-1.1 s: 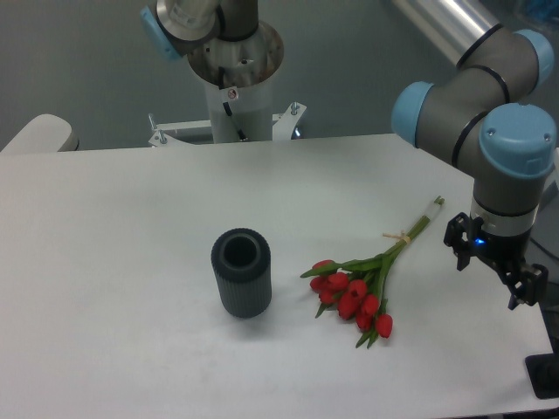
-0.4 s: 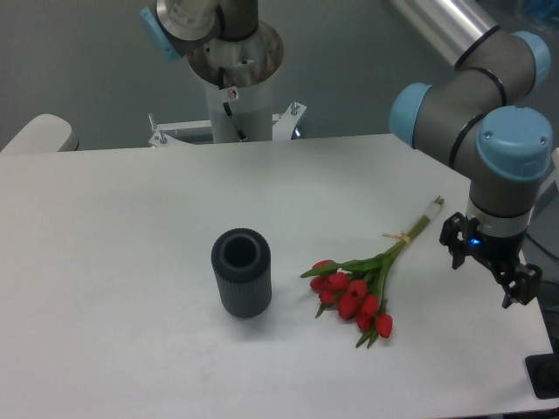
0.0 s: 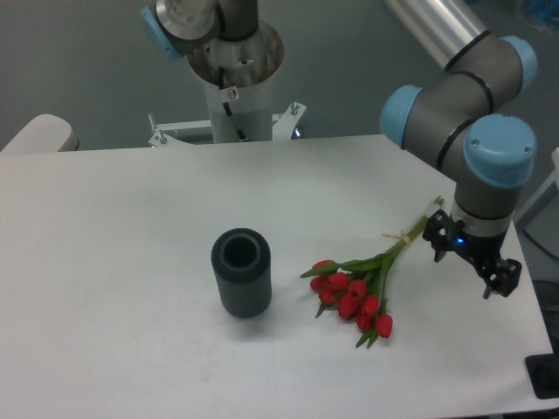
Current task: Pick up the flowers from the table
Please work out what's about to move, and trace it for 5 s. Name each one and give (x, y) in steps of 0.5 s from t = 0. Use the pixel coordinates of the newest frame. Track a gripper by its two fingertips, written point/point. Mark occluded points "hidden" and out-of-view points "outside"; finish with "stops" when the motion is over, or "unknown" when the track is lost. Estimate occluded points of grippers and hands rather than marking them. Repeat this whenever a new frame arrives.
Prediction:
bouquet of red tulips: (367, 279) (367, 279) (367, 279) (367, 279) (367, 279) (367, 279) (367, 279) (366, 279) (364, 279) (367, 281) (373, 296)
gripper: (488, 294)/(443, 260) (455, 276)/(412, 247) (426, 270)/(387, 241) (404, 262)/(366, 234) (400, 269)/(363, 243) (392, 274)/(356, 247) (389, 279)/(352, 253) (386, 283)/(351, 258) (380, 286)/(355, 267) (377, 284)/(365, 275) (393, 295)/(380, 286)

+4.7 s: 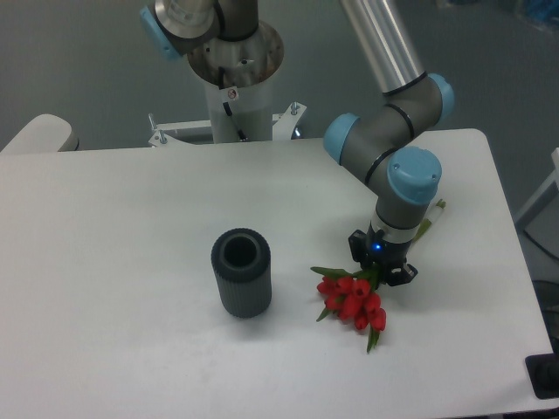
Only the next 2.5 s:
bouquet of red tulips: (369, 282) (376, 308) (375, 324) (384, 319) (398, 305) (396, 298)
gripper: (378, 284)/(366, 276) (399, 310)/(385, 300) (383, 343)/(367, 332) (384, 335)/(365, 322) (395, 322)/(376, 309) (393, 317)/(374, 304)

